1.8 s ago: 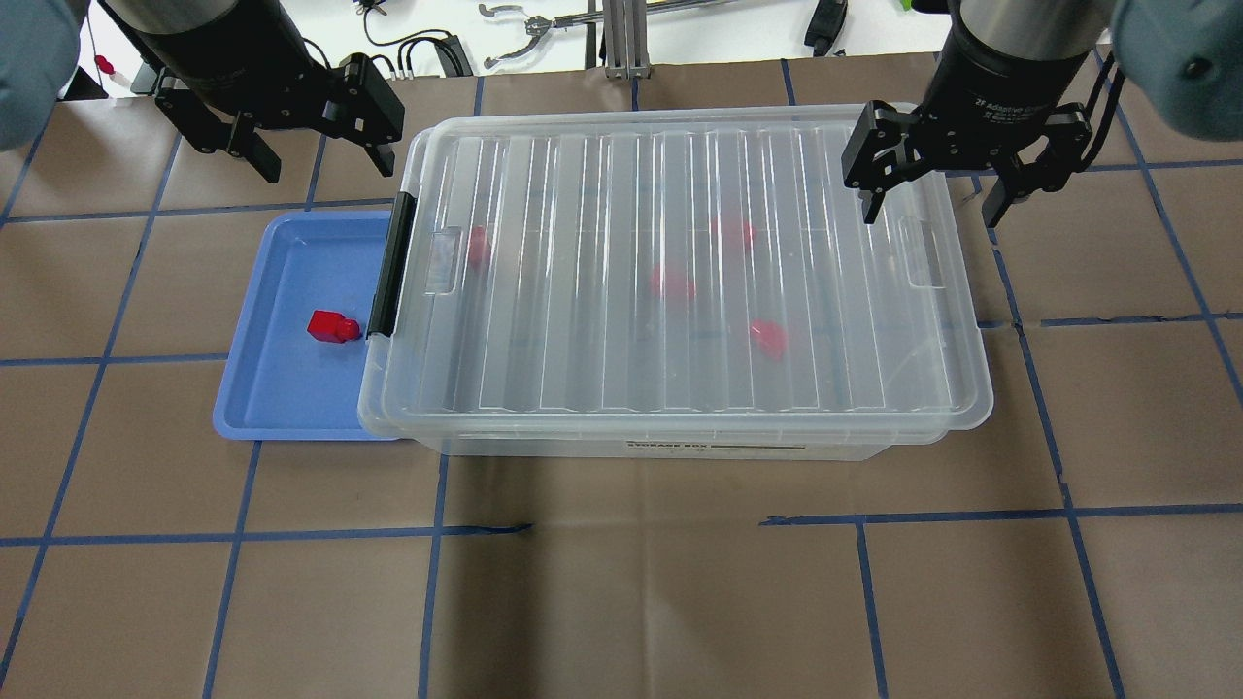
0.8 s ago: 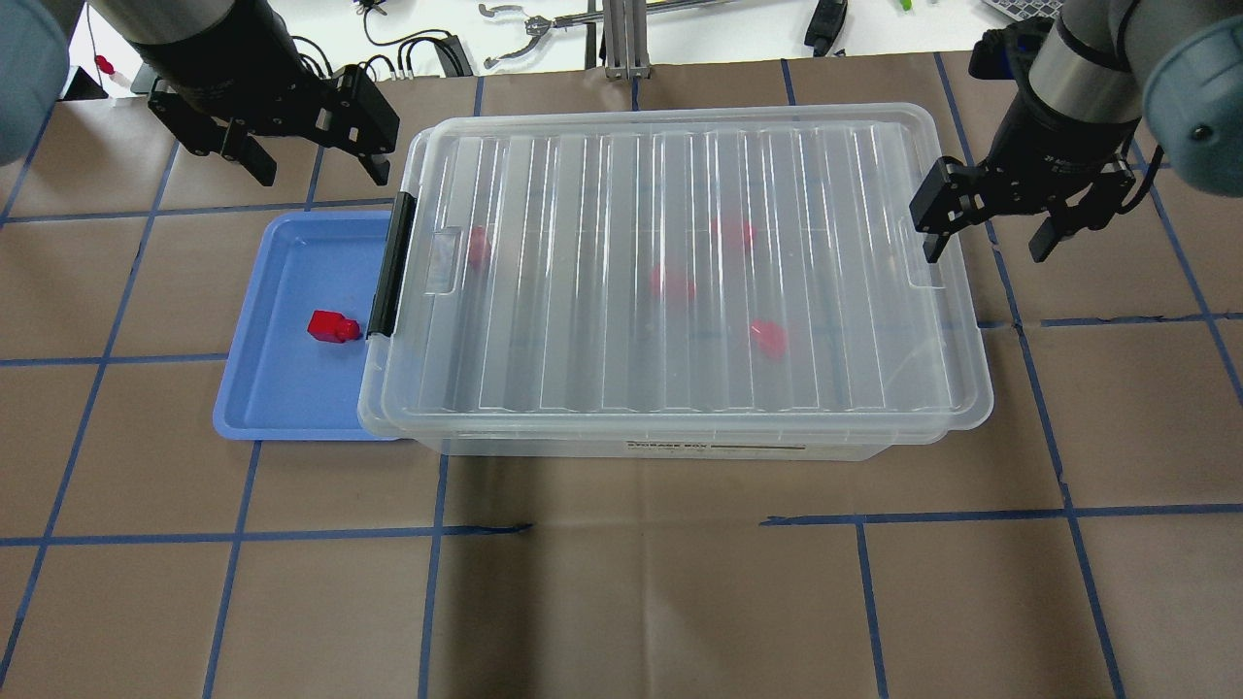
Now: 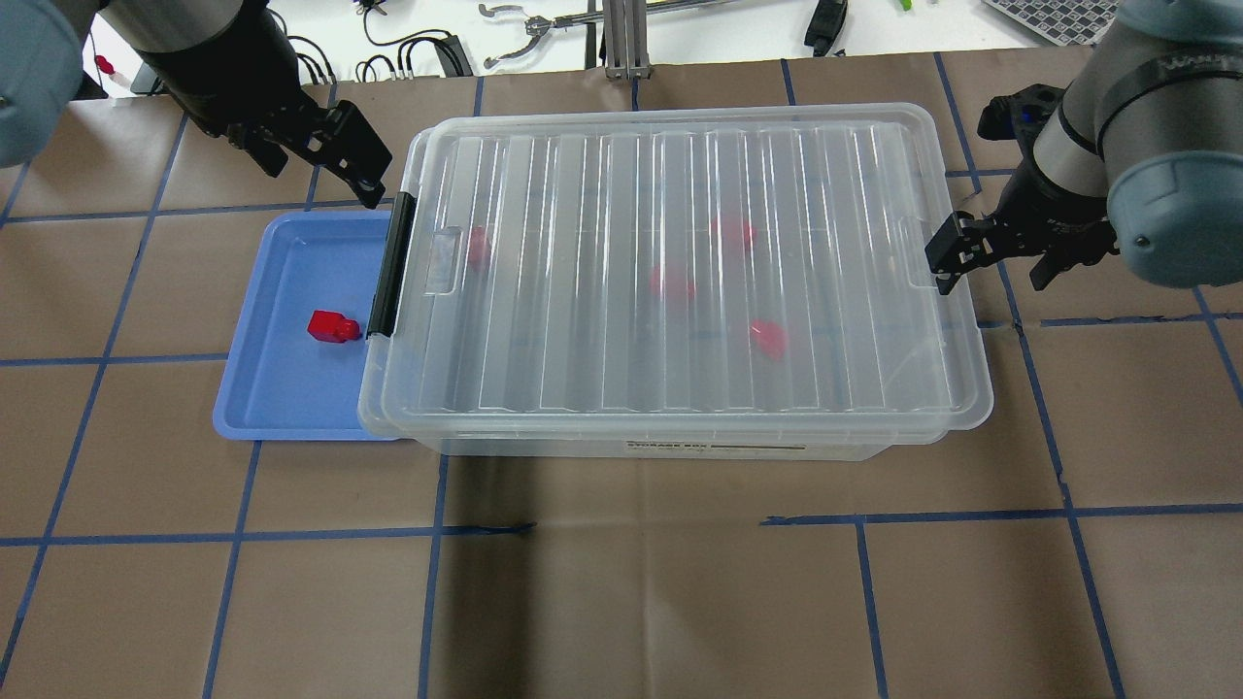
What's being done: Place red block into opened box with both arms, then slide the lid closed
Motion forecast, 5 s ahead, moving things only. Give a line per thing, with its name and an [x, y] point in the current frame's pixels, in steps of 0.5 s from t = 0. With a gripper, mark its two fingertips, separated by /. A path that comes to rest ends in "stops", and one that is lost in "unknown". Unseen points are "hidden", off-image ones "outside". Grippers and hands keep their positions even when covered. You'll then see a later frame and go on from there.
red block: [334, 326] [334, 326] [334, 326] [334, 326] [334, 326] [334, 326] [334, 326] [334, 326] [331, 335] [325, 316] [366, 298]
clear ribbed plastic lid: [684, 268] [684, 268] [684, 268] [701, 268] [728, 268] [757, 269] [785, 270] [804, 271] [822, 274] [836, 274] [856, 275]
robot's left gripper: [281, 178]/[367, 210] [280, 219]/[346, 264] [253, 212]/[285, 273] [260, 217]/[264, 283] [284, 232]/[275, 295] [307, 251]/[288, 310] [331, 284]/[311, 340] [343, 313]/[326, 365] [336, 319]/[323, 355] [328, 310]/[321, 332] [301, 275]/[295, 299]
robot's right gripper: [944, 289]/[1031, 285] [943, 295]/[1028, 290] [944, 284]/[1028, 279] [969, 282]/[1053, 275] [994, 283]/[1078, 275] [1019, 286]/[1105, 279] [1046, 288]/[1132, 283] [1066, 290]/[1154, 283] [1084, 292]/[1173, 285] [1098, 293]/[1187, 286] [1129, 296]/[1219, 289]

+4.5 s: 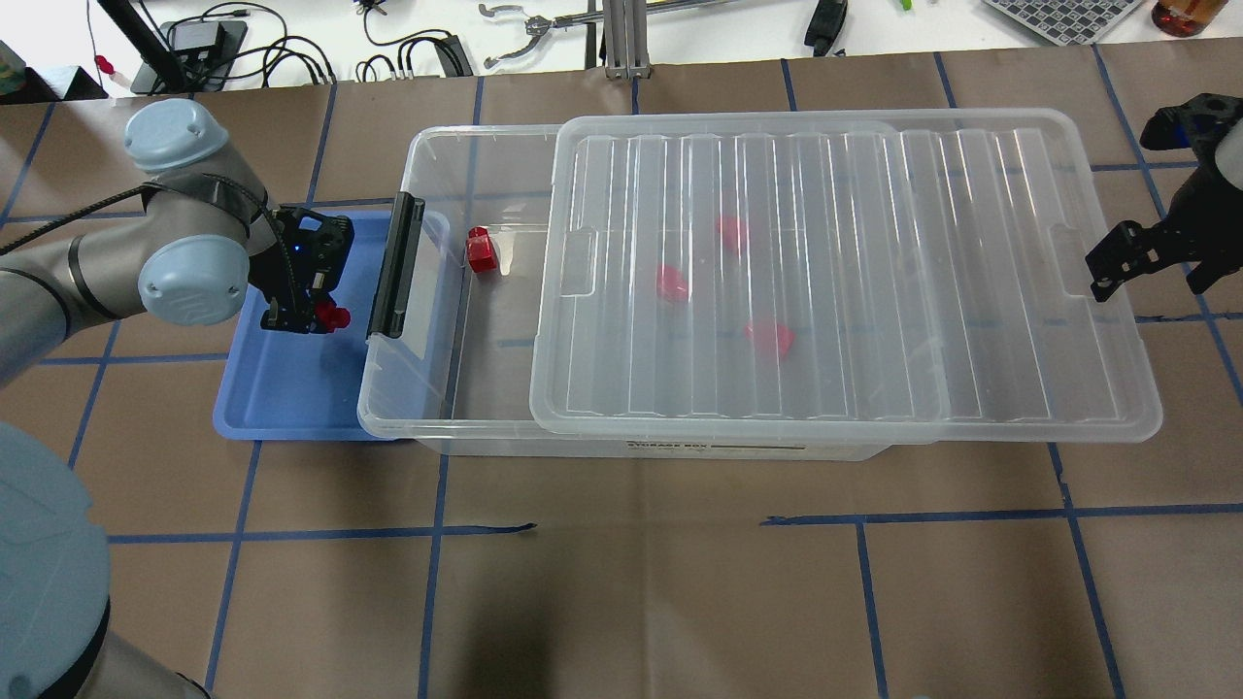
red block: [324, 315] [369, 297] [414, 280] [459, 263] [498, 300] [525, 330] [529, 338] stops
clear ribbed plastic lid: [837, 274] [858, 275] [878, 276] [899, 278] stops
robot's left gripper: [327, 307]/[320, 329] [299, 273]/[293, 297] [333, 241]/[331, 267] [454, 253]/[457, 279] [510, 298]/[512, 321] [523, 324]/[525, 346] [525, 323]/[527, 348] [510, 284]/[514, 335] [461, 230]/[465, 293] [384, 209]/[387, 280] [341, 198]/[382, 263]
robot's right gripper: [1100, 293]/[1189, 286] [1131, 296]/[1222, 289] [1155, 301]/outside [1171, 304]/outside [1187, 299]/outside [1199, 265]/outside [1120, 219]/[1235, 219] [978, 192]/[1093, 200] [896, 201]/[1007, 211] [883, 204]/[993, 213] [894, 201]/[1005, 209]

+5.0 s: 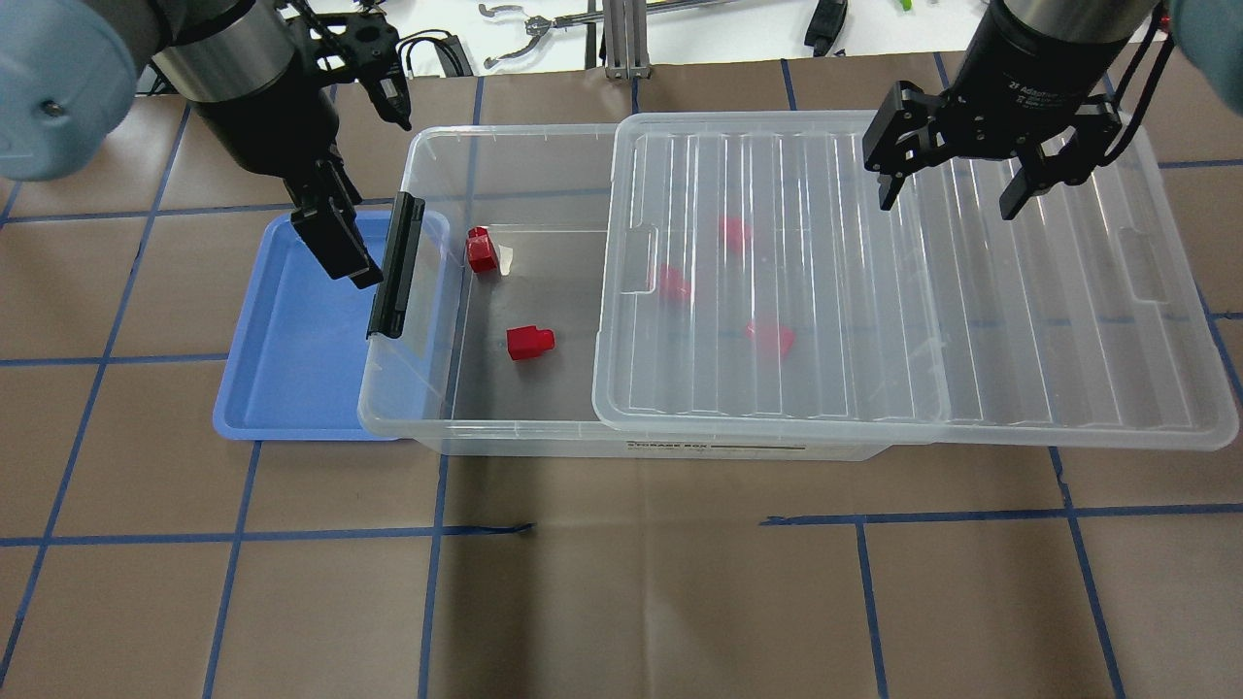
clear ribbed plastic lid: [905, 278] [905, 278] [905, 278] [905, 278] [905, 278] [905, 278] [905, 278] [893, 277] [882, 276] [856, 274] [824, 272]
robot's left gripper: [339, 196]/[384, 258] [295, 202]/[387, 221] [284, 206]/[381, 216] [286, 199]/[382, 207] [273, 207]/[372, 212] [263, 210]/[365, 212] stops
robot's right gripper: [897, 200]/[1008, 207] [1018, 180]/[1128, 187] [1179, 194]/outside outside [1240, 293]/outside [1223, 321]/outside [1216, 322]/outside [1204, 320]/outside [1183, 314]/outside [1159, 310]/outside [1125, 308]/[1215, 311]

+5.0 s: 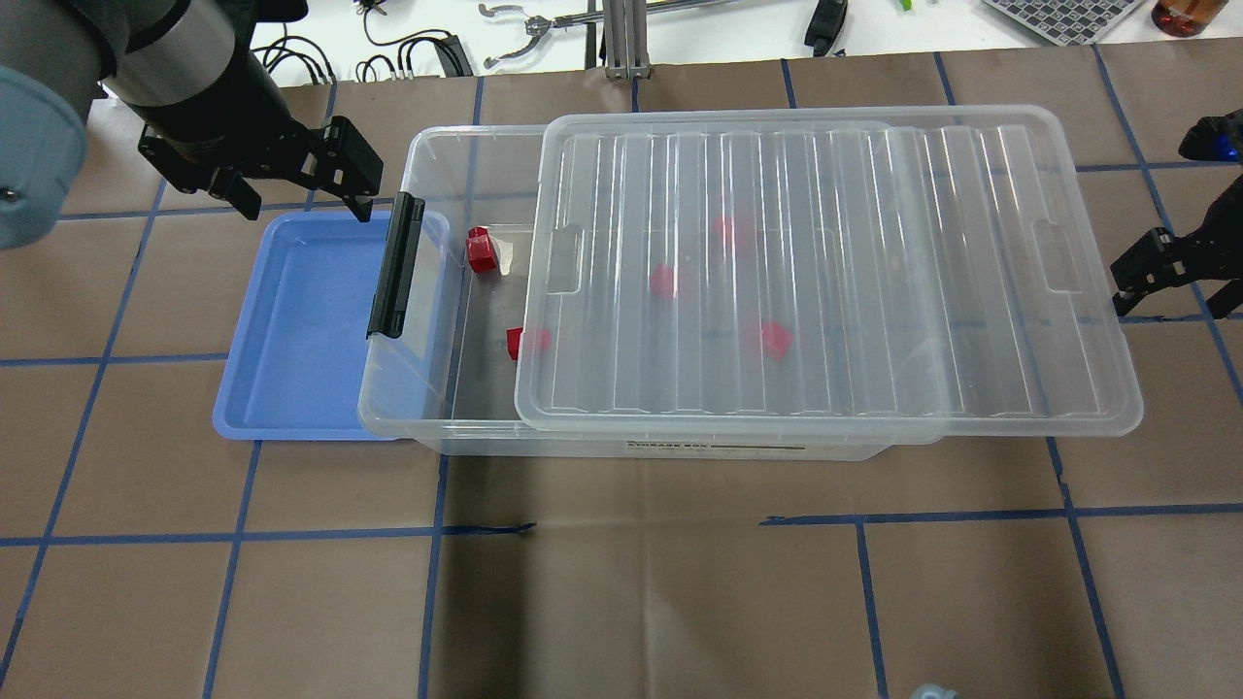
clear ribbed plastic lid: [821, 272] [804, 272] [775, 272] [749, 273] [721, 275] [704, 276] [691, 276] stops
robot's right gripper: [1122, 308]/[1212, 311] [1095, 308]/[1182, 311] [1071, 308]/[1157, 311] [1045, 308]/[1129, 311] [1018, 311]/[1101, 316] [996, 316]/[1078, 321] [980, 318]/[1060, 324] [989, 304]/[1071, 309] [990, 234]/[1083, 237] [904, 191]/[1012, 200] [862, 194]/[975, 199]

